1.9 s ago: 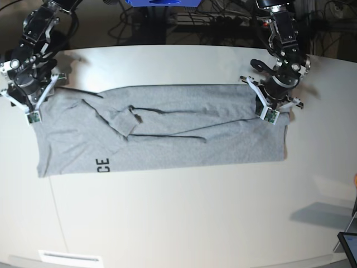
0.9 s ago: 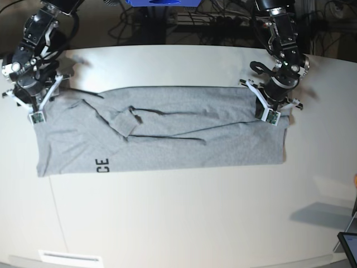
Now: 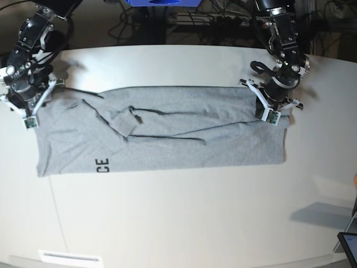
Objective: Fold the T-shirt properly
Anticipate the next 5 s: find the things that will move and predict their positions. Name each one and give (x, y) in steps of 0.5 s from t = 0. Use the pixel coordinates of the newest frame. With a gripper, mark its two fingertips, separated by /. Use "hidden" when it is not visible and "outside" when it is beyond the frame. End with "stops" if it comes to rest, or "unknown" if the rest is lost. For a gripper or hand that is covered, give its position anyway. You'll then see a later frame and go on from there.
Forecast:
left gripper: (35, 104)/(47, 100) (40, 102)/(51, 98) (44, 100)/(46, 99) (37, 103)/(40, 102) (28, 108)/(36, 106) (36, 118)/(47, 115) (48, 129)/(62, 124) (81, 123)/(90, 121) (86, 121)/(92, 119) stops
right gripper: (257, 115)/(261, 117) (257, 117)/(261, 118) (257, 117)/(261, 118) (257, 117)/(261, 119) (257, 117)/(261, 119) (281, 121)/(290, 121) (311, 125)/(326, 123) (324, 118)/(340, 117) (320, 115)/(336, 115) (315, 119)/(333, 119) (314, 120)/(325, 122)

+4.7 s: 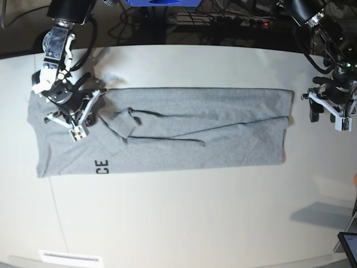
grey T-shirt: (157, 130) (157, 130) (157, 130) (156, 130) (156, 130) (154, 130) (152, 130) (140, 130) (129, 130) (125, 130) (122, 130)
right gripper: (313, 120)/(332, 121) (314, 119)/(320, 122) (287, 117)/(291, 121) (274, 123)/(278, 127) (261, 129)/(265, 132) (258, 129)/(262, 132) (255, 129)/(259, 132) (226, 132)/(229, 136) (191, 133)/(194, 137) (167, 133)/(170, 137) (152, 133)/(156, 137)

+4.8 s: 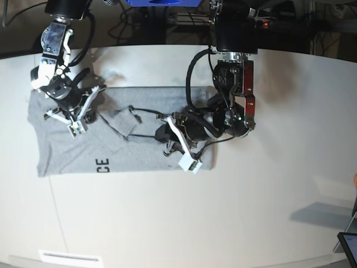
right gripper: (156, 134)/(160, 138) (147, 132)/(150, 136) (130, 126)/(136, 137) (135, 134)/(146, 147) (147, 139)/(162, 152) (171, 127)/(186, 140) (169, 137)/(185, 149) (158, 145)/(175, 155) (165, 128)/(179, 136) (166, 114)/(177, 121) (162, 101)/(170, 108)

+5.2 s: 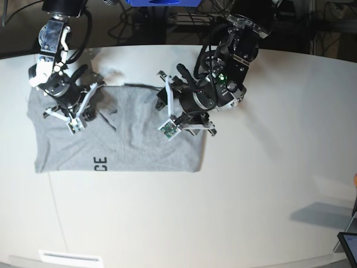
grey T-shirt: (118, 128) (118, 128) (118, 128) (118, 128) (118, 128) (118, 128) (119, 127) (118, 126) (127, 125) (149, 120) (160, 118)
left gripper: (87, 118)/(91, 117) (87, 118)/(91, 117) (87, 118)/(91, 117) (87, 118)/(91, 117) (87, 118)/(91, 117) (87, 118)/(91, 117) (86, 117)/(91, 116) (82, 115)/(90, 113) (71, 120)/(83, 117) (57, 124)/(75, 119) (44, 124)/(68, 118)
right gripper: (158, 106)/(167, 112) (167, 97)/(173, 101) (180, 100)/(185, 104) (179, 113)/(189, 118) (181, 106)/(190, 112) (177, 103)/(185, 107) (172, 111)/(182, 116) (171, 116)/(178, 120) (184, 119)/(189, 122) (216, 119)/(224, 123) (250, 122)/(264, 127)

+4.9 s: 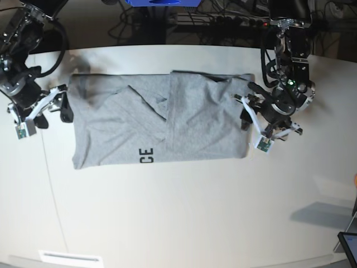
left gripper: (43, 126)/(68, 118) (47, 117)/(70, 114) (53, 115)/(73, 115) (66, 117)/(77, 116) (87, 120)/(94, 118) (98, 123)/(105, 120) (105, 121)/(110, 118) (100, 116)/(104, 113) (95, 124)/(99, 122) (108, 128)/(112, 124) (131, 129)/(134, 125)
right gripper: (244, 126)/(258, 132) (276, 104)/(288, 109) (289, 106)/(302, 109) (266, 121)/(275, 124) (258, 124)/(265, 127) (256, 125)/(262, 127) (255, 125)/(261, 127) (254, 125)/(260, 127) (231, 127)/(236, 130) (219, 129)/(224, 132) (212, 130)/(217, 132)

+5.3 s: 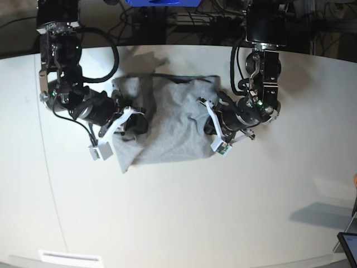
grey T-shirt: (165, 119) (163, 117) (165, 117) (172, 115) (182, 113) (190, 110) (195, 107) (196, 104) stops
left gripper: (142, 130)/(146, 127) (159, 123)/(162, 120) (158, 120)/(161, 117) (169, 112)/(172, 108) (188, 100)/(191, 97) (208, 87)/(210, 84) (226, 77)/(226, 73) (232, 78)/(227, 72) (210, 77)/(202, 69) (189, 75)/(177, 66) (187, 75)/(176, 66)
right gripper: (206, 130)/(211, 132) (199, 130)/(204, 132) (246, 116)/(254, 120) (272, 93)/(280, 98) (277, 84)/(286, 90) (280, 79)/(289, 84) (276, 75)/(285, 80) (274, 67)/(285, 73) (291, 60)/(301, 65) (307, 54)/(317, 58) (305, 58)/(315, 63)

